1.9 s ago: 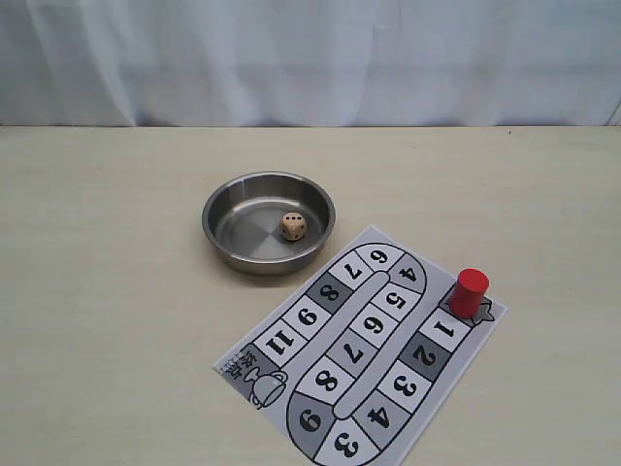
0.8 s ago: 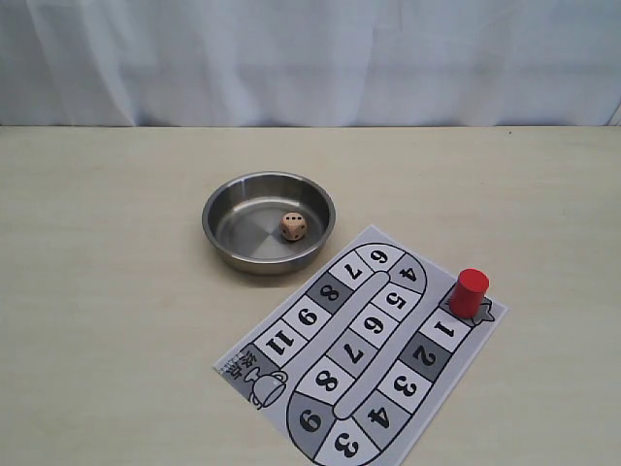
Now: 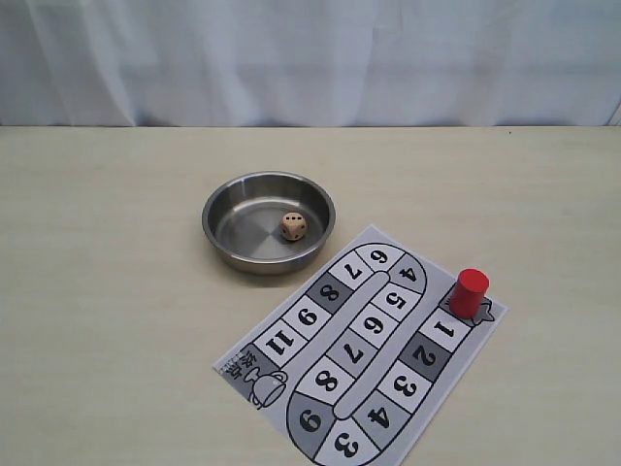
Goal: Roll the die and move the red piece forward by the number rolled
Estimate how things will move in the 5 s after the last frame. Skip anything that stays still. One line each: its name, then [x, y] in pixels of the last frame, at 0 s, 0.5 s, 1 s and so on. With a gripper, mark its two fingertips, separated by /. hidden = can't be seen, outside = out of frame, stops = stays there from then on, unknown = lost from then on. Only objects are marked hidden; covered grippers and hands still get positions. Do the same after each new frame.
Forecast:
wooden die: [293, 226] [293, 226] [293, 226] [293, 226] [293, 226] [293, 226] [293, 226] [293, 226] hidden hidden [317, 214]
robot's right gripper: outside [598, 122]/[603, 121] [484, 147]/[488, 147] [340, 174]/[377, 162] [270, 188]/[307, 174] [265, 214]/[299, 201] [272, 229]/[304, 214] [272, 228]/[304, 213] [273, 237]/[305, 223] [271, 225]/[294, 217] [272, 209]/[297, 201]

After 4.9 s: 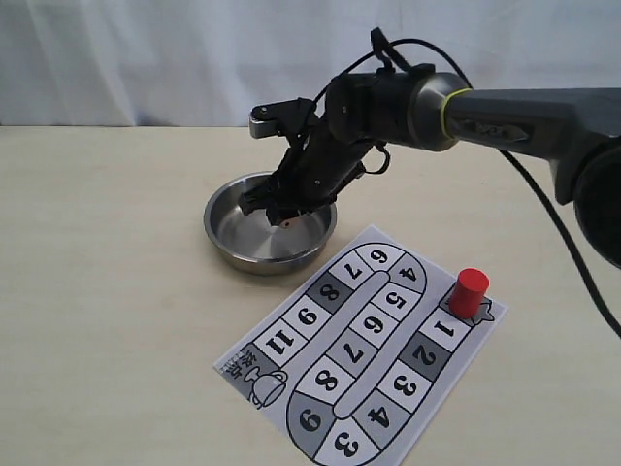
wooden die: [288, 215] [397, 212] [506, 209] [552, 215] [504, 234] [456, 254] [427, 266] stops
robot's right gripper: [271, 219]/[295, 211] [326, 192]/[352, 186] [483, 208]/[511, 206] [561, 204]/[591, 206] [483, 189]/[534, 208] [480, 188]/[526, 206] [515, 168]/[518, 169] [465, 204]/[467, 202] [459, 230]/[461, 227] [456, 247]/[457, 245] [463, 252]/[465, 249]

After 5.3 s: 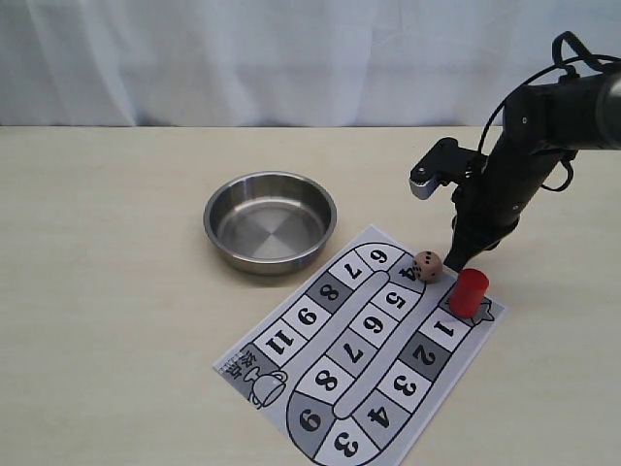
red cylinder game piece: [469, 293] [469, 293] [469, 293] [469, 293] [469, 293] [469, 293] [470, 293] [464, 291] [452, 293] [441, 317] [441, 290]
robot's right gripper: [463, 252]/[464, 249] [463, 245]/[465, 243] [490, 213]/[493, 212] [485, 261]/[494, 258] [444, 288]/[499, 272] [439, 289]/[494, 273] [451, 284]/[482, 275] [454, 276]/[483, 268] [418, 287]/[446, 275] [420, 310]/[449, 299] [421, 284]/[450, 272]

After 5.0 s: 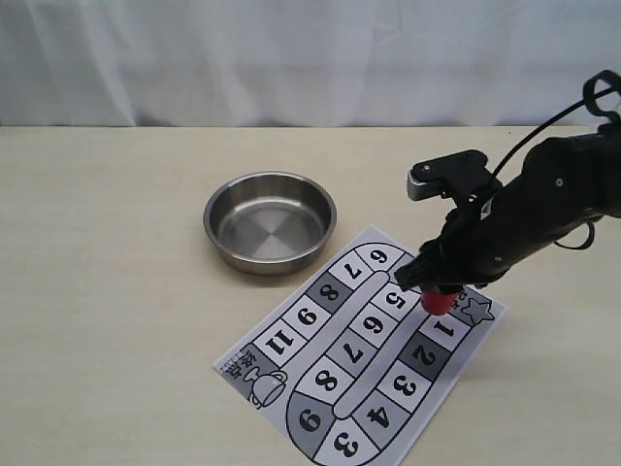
red cylinder game piece: [441, 290] [442, 267] [437, 298] [430, 324] [422, 330] [416, 343] [411, 356] [405, 367] [403, 372] hidden [406, 373]
robot's right gripper: [421, 284]/[450, 272] [428, 239]/[459, 228] [421, 290]/[452, 282] [407, 320]/[436, 312] [404, 321]/[433, 311] [384, 343]/[413, 325] [388, 361]/[415, 341] [387, 360]/[414, 341] [381, 371]/[408, 352] [371, 395]/[422, 357] [368, 349]/[416, 319]

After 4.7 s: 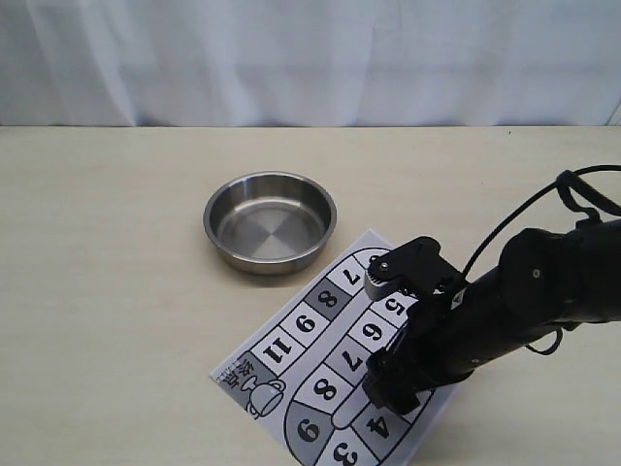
robot's right gripper: [370, 393]/[422, 354] [385, 310]/[409, 300] [485, 273]/[489, 273] [607, 295]/[611, 294] [596, 244]/[600, 244] outside outside stops

